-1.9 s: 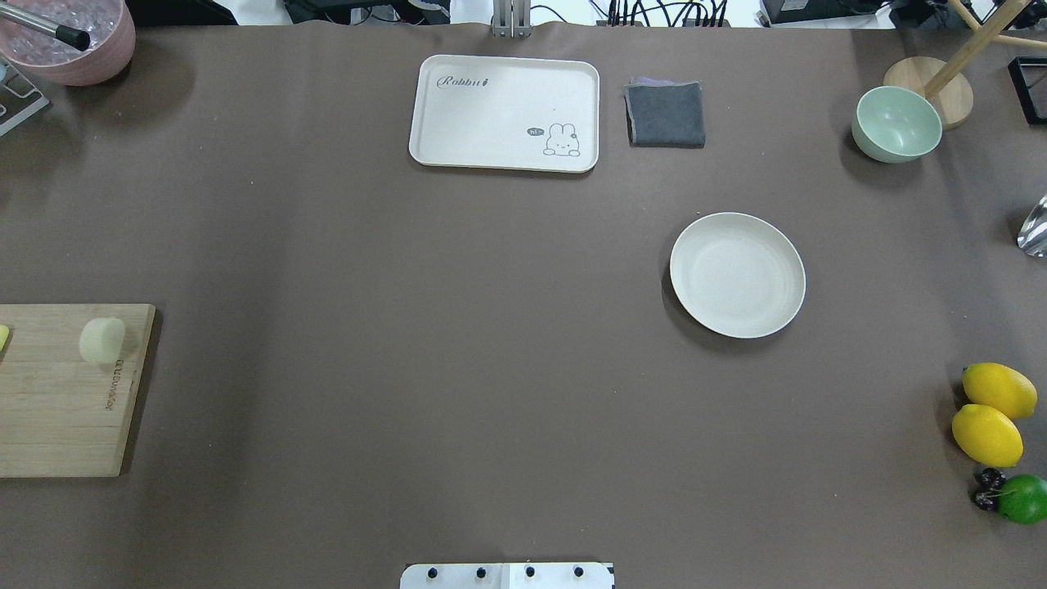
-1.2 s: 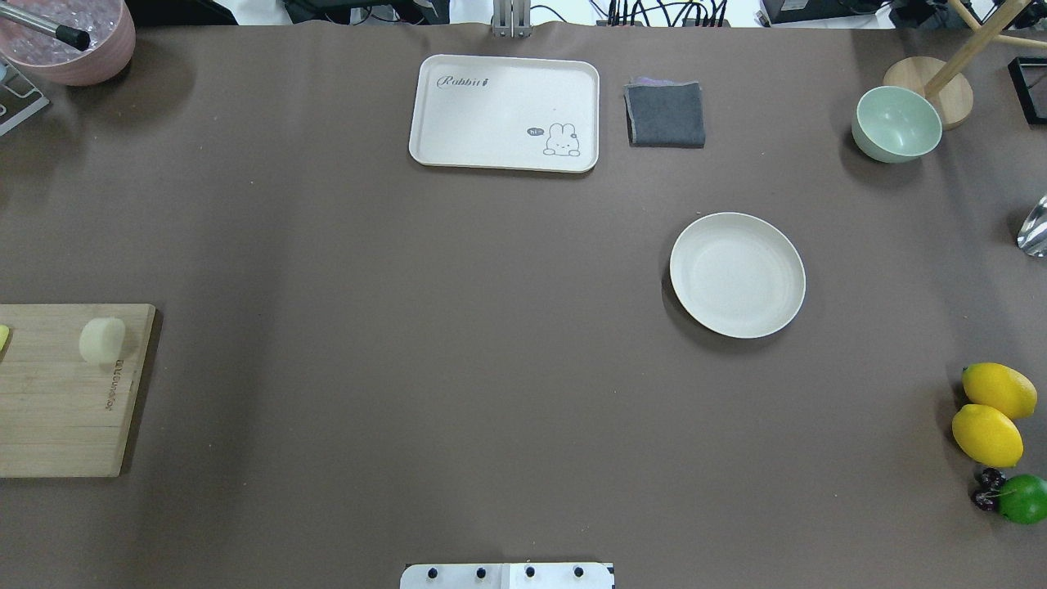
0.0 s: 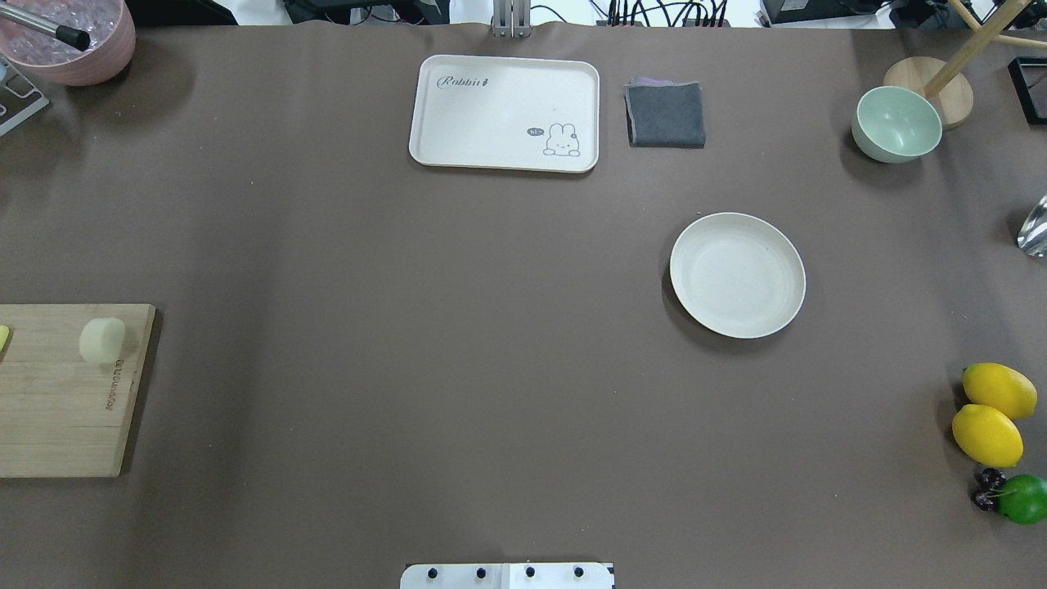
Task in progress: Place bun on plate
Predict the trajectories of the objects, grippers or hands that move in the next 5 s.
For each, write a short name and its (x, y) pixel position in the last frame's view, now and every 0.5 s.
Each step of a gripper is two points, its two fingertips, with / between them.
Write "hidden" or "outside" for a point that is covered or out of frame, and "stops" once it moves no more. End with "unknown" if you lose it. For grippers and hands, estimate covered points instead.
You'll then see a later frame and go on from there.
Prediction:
robot's right gripper: outside outside outside outside outside outside outside outside (930, 221)/(991, 220) (808, 248)/(864, 248) (768, 280)/(823, 280)

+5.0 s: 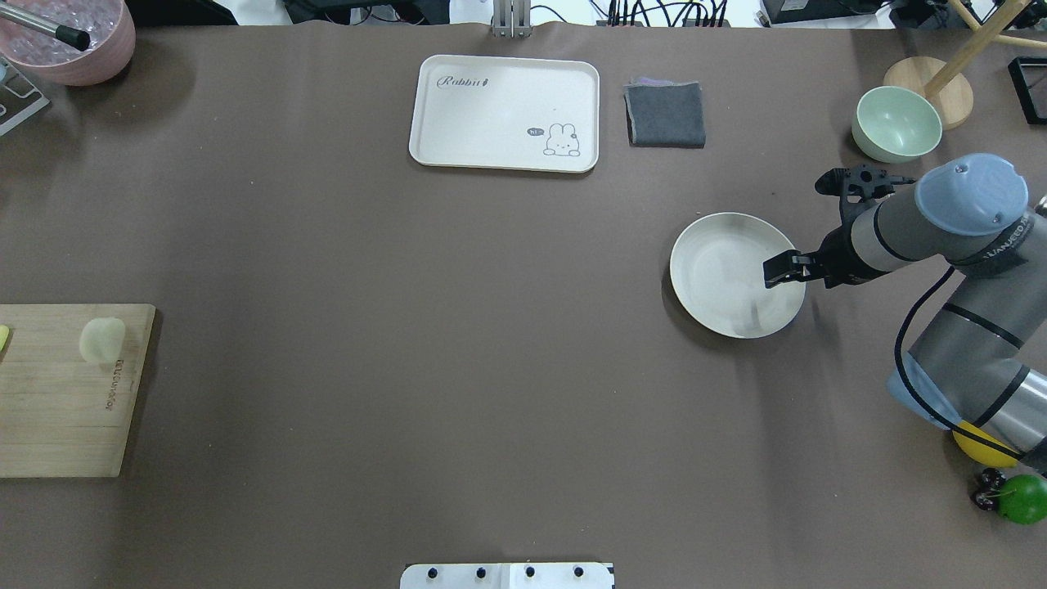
round cream plate: (738, 275) (738, 275) (721, 274) (679, 238) (597, 242) (530, 277) (498, 309) (492, 325) stops
robot's left gripper: outside outside outside outside outside outside outside/(13, 268) outside/(48, 288) (15, 309)/(69, 304) (40, 327)/(96, 325) (51, 354)/(109, 356)
robot's right gripper: (767, 282)/(822, 282) (767, 291)/(807, 291) (775, 278)/(780, 278) (755, 238)/(758, 239) (664, 249)/(667, 250) (590, 290)/(592, 291) (561, 320)/(564, 321) (556, 336)/(558, 336) (554, 330)/(567, 335) (552, 281)/(605, 302) (589, 249)/(649, 272)

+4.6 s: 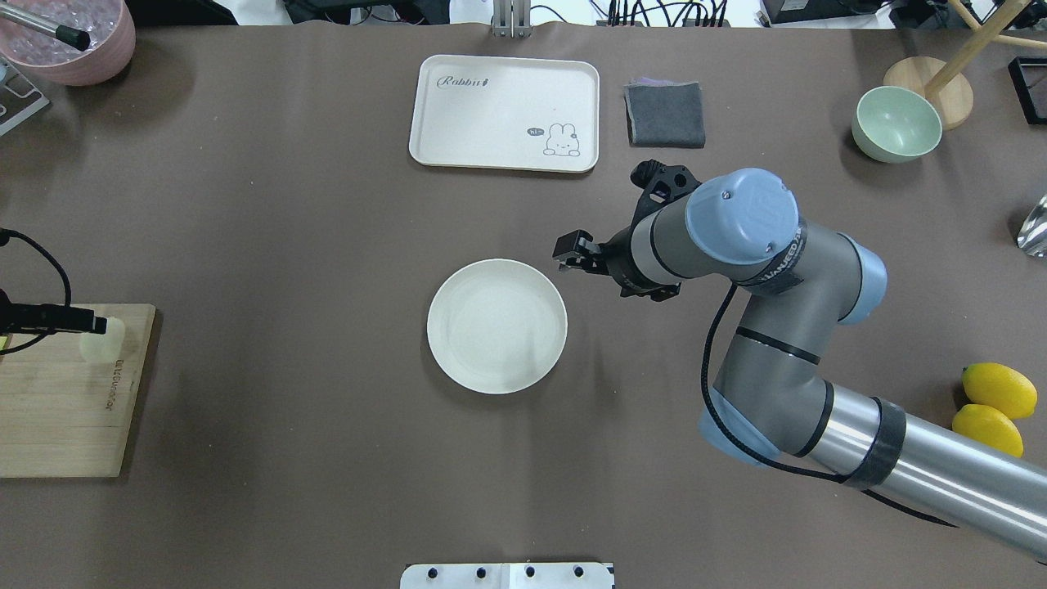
pale steamed bun: (103, 340) (103, 340) (103, 340) (103, 340) (97, 334) (109, 308) (167, 256) (271, 256) (390, 276) (452, 305) (475, 331)
robot's left gripper: (45, 335)/(102, 335) (57, 356)/(114, 359) (88, 351)/(133, 354) (91, 349)/(129, 354) (99, 344)/(106, 344) (103, 318)/(109, 319) (164, 266)/(170, 266) (255, 243)/(266, 242) (384, 281)/(396, 279) (447, 308)/(459, 306) (470, 339)/(493, 337)
robot's right gripper: (562, 267)/(618, 290) (596, 244)/(655, 267) (613, 233)/(674, 256) (618, 229)/(679, 251) (618, 226)/(678, 248) (656, 202)/(719, 223) (809, 189)/(879, 194) (988, 224)/outside outside outside outside

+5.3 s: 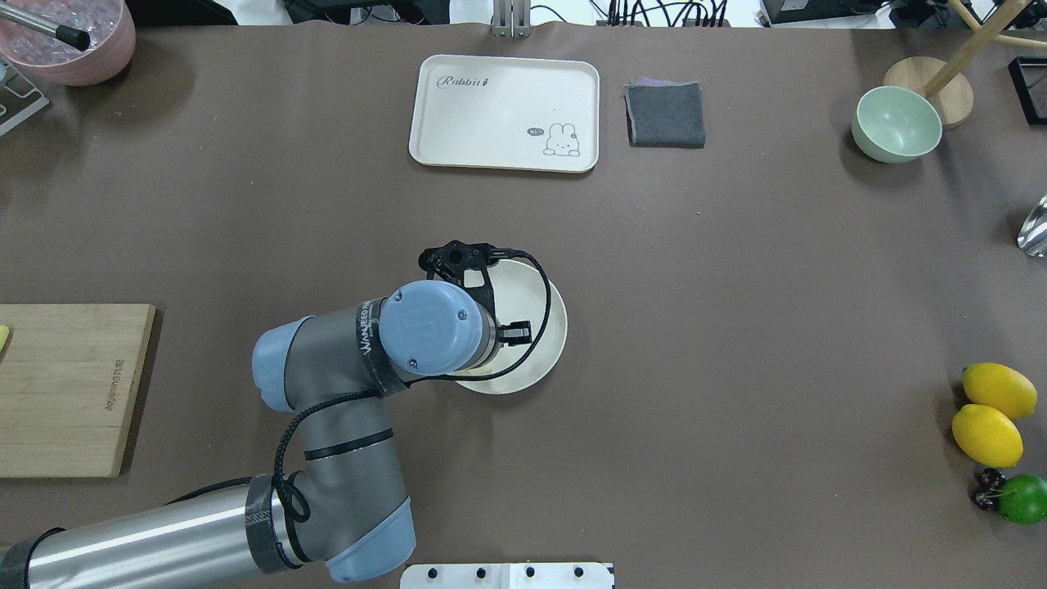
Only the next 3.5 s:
robot's left gripper: (474, 348)/(499, 346) (486, 345)/(511, 343) (462, 285)/(492, 282) (267, 159)/(339, 163) outside/(43, 88) outside outside outside

